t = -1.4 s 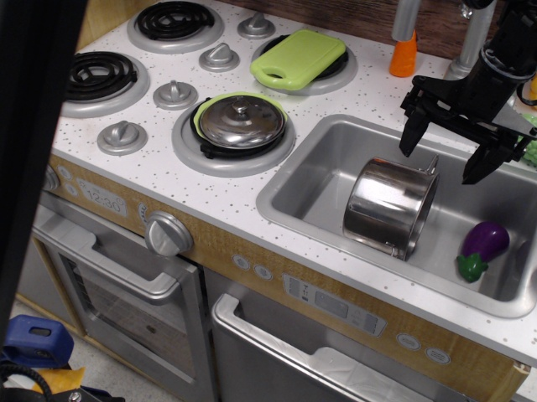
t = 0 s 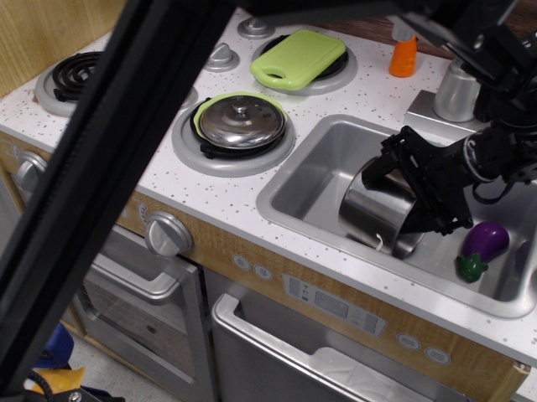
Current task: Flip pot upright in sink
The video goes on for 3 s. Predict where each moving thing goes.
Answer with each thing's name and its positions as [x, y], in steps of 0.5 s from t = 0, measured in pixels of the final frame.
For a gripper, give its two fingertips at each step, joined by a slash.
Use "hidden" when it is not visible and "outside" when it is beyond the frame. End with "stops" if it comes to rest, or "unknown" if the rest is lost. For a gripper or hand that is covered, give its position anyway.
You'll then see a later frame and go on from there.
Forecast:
steel pot: [385, 206] [401, 196] [405, 191] [454, 191] [458, 197] [412, 184] [413, 192]
black robot gripper: [363, 180]/[400, 232] [344, 197]/[360, 219] [342, 197]/[352, 209] [401, 189]/[411, 199] [417, 206]/[430, 209] [378, 202]/[392, 201] [382, 214]/[396, 211]

